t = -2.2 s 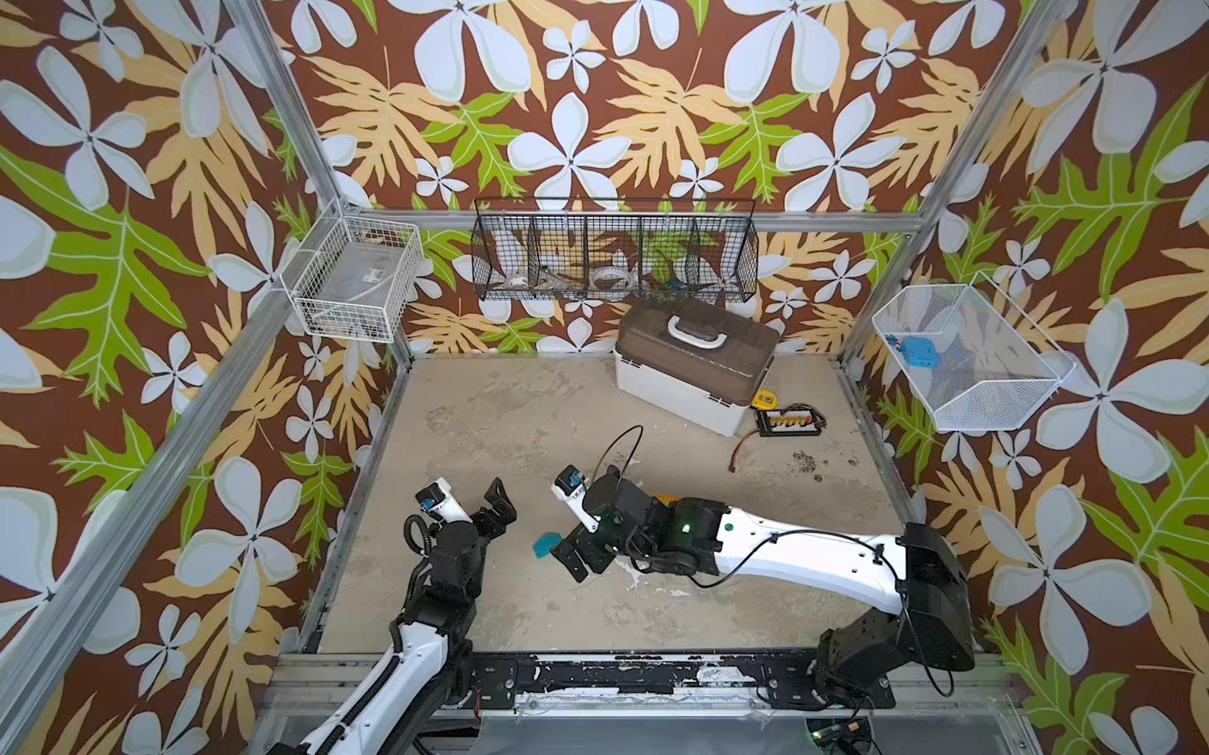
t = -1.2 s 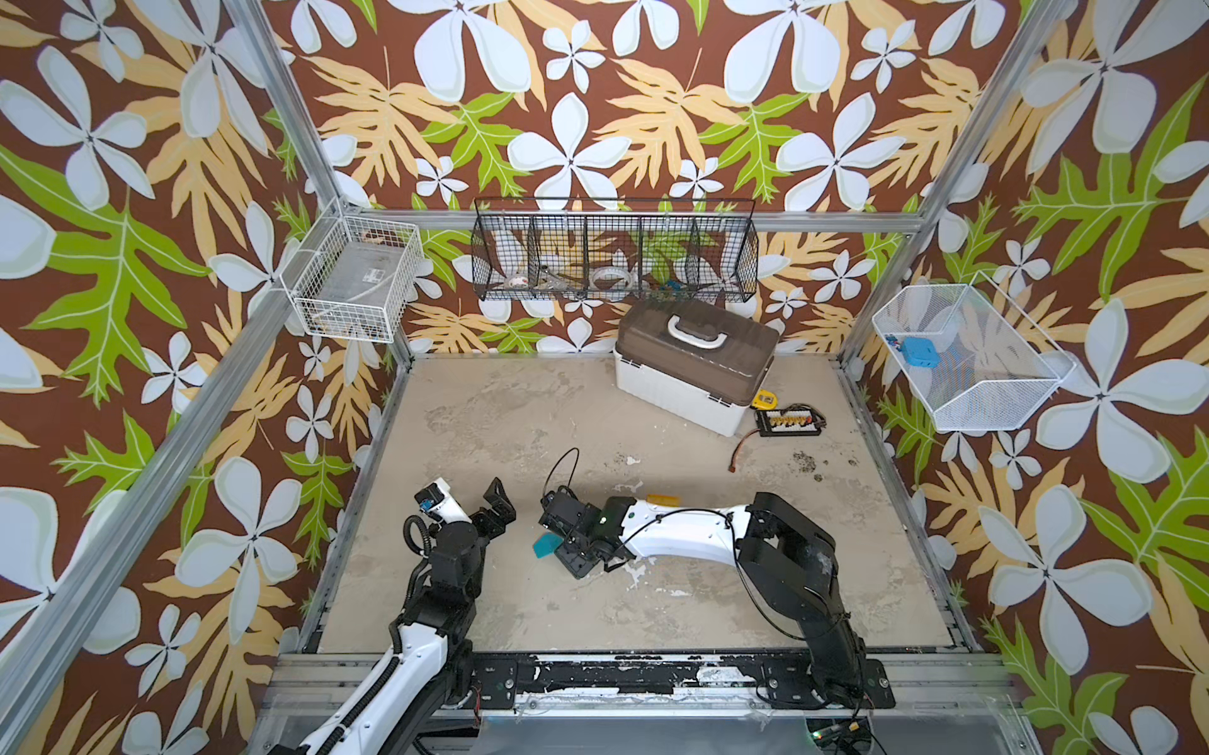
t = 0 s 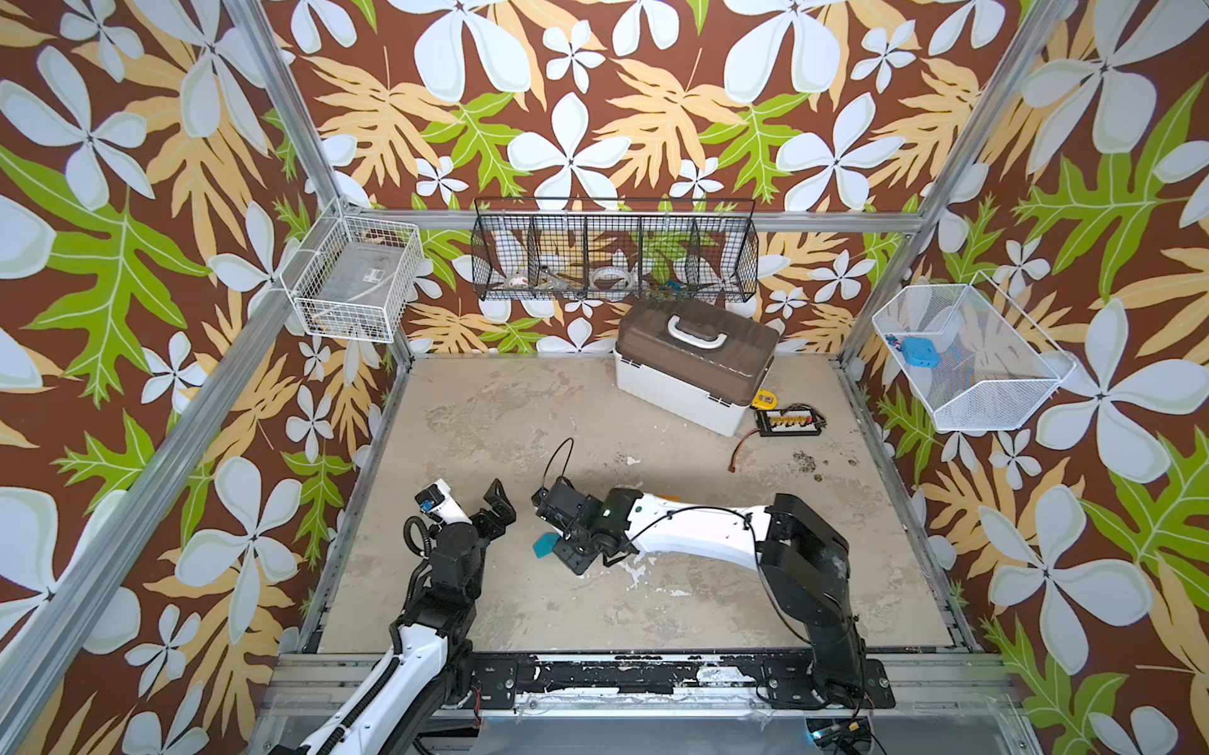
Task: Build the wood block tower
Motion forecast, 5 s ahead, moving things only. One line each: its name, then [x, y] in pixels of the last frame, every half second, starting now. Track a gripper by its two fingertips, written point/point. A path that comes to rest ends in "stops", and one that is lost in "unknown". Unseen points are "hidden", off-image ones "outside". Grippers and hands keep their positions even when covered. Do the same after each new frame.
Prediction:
robot's left gripper: [457, 503]/[498, 482] [458, 503]/[498, 482] [459, 504]/[500, 483] [479, 491]/[519, 483] [485, 491]/[524, 486] stops
robot's right gripper: [568, 551]/[576, 542] [597, 527]/[602, 513] [665, 530]/[666, 516] [657, 510]/[657, 498] [664, 508]/[664, 496] stops

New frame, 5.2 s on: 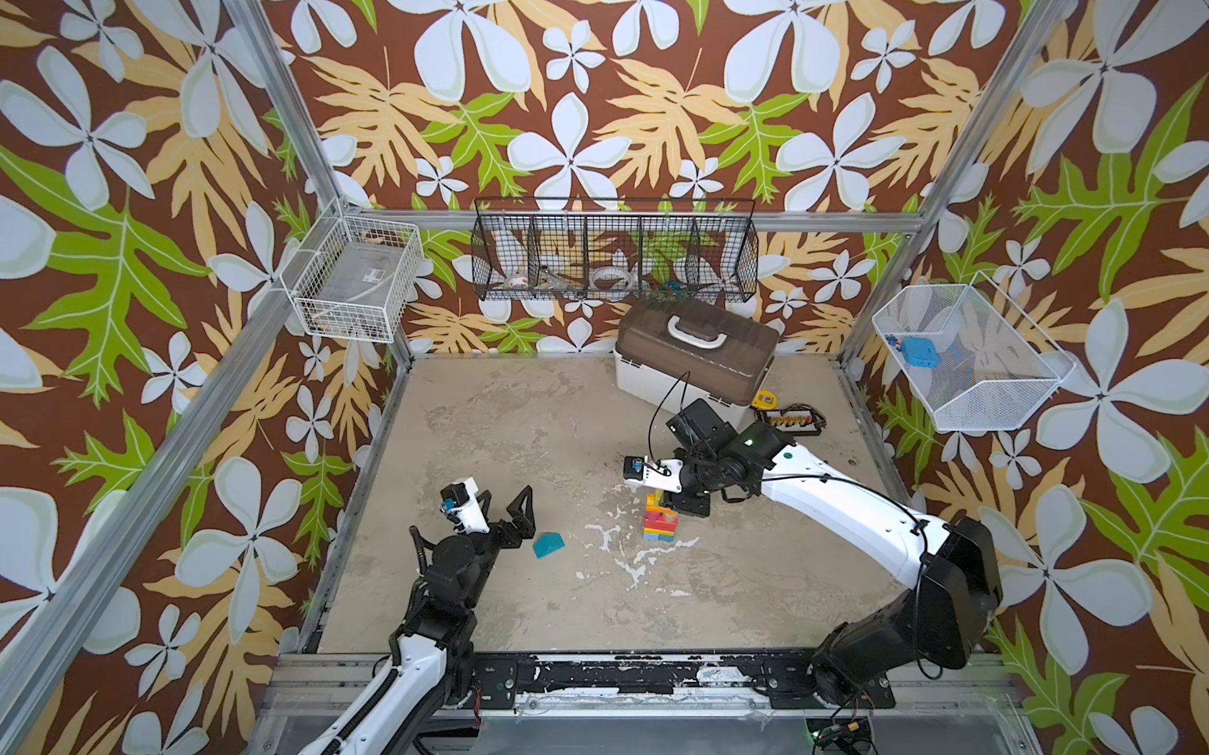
teal roof-shaped block: [548, 544] [548, 544] [548, 544] [548, 544] [548, 544] [548, 544] [548, 544] [548, 544] [546, 542] [550, 543] [577, 531]
robot's left gripper: [490, 493]/[529, 489] [490, 493]/[529, 489] [490, 493]/[529, 489] [490, 493]/[529, 489] [514, 495]/[547, 488] [479, 445]/[527, 438] [467, 468]/[512, 454] [461, 467]/[506, 453] [458, 468]/[504, 454] [458, 468]/[503, 455] [467, 469]/[511, 458]
robot's right gripper: [662, 504]/[663, 490] [664, 505]/[665, 490] [663, 507]/[665, 488] [664, 510]/[666, 484] [637, 487]/[639, 455] [591, 537]/[585, 509] [570, 550]/[566, 530] [553, 552]/[549, 534] [548, 552]/[544, 535] [551, 554]/[549, 544] [570, 541]/[567, 529]

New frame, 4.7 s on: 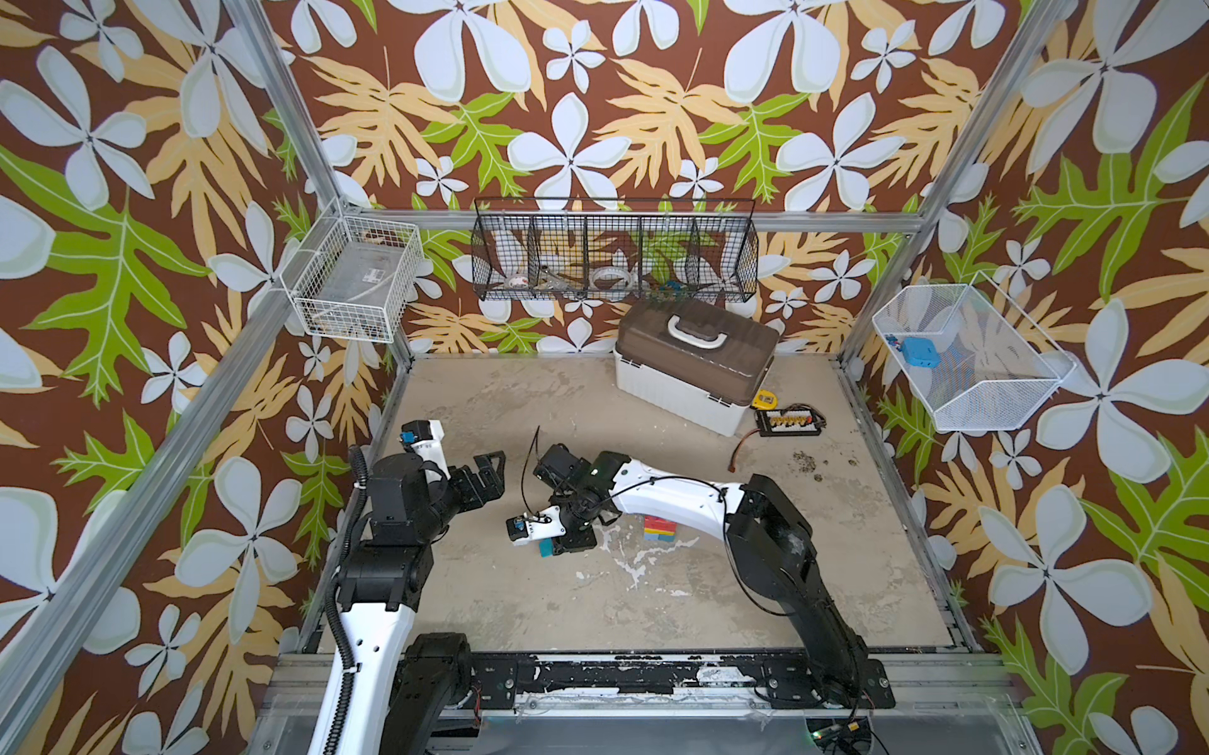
teal roof-shaped block: [552, 544] [595, 522] [637, 501] [655, 490] [659, 489] stops
robot's right gripper: [555, 552]/[552, 541] [586, 526]/[584, 514] [641, 506]/[642, 492] [663, 504]/[665, 492] [663, 502]/[665, 490] [661, 498]/[663, 486] stops

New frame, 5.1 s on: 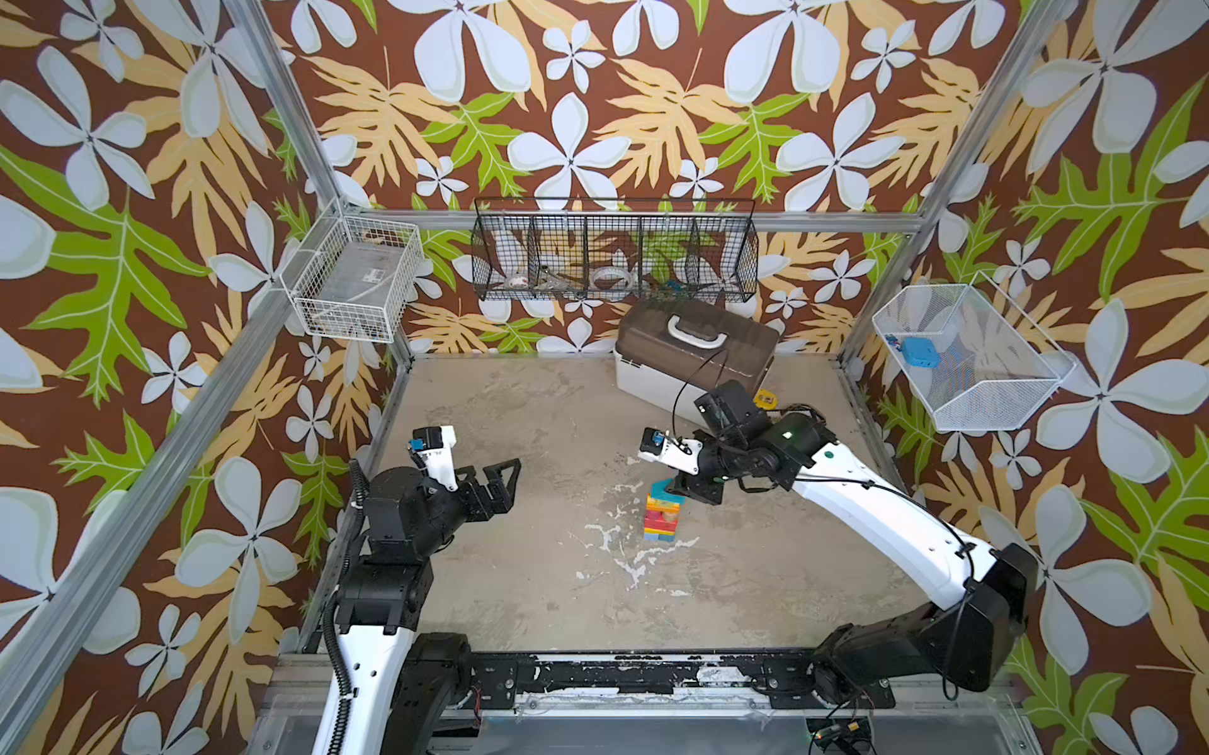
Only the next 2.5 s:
robot's left gripper: [477, 468]/[520, 463] [475, 469]/[519, 461] [468, 474]/[506, 457] [428, 488]/[472, 467] [427, 482]/[474, 464] [443, 472]/[490, 461]
robot's right gripper: [666, 491]/[670, 469] [684, 442]/[706, 409] [778, 438]/[827, 447] [780, 456]/[828, 466] [774, 452]/[819, 457] [777, 459]/[827, 464]

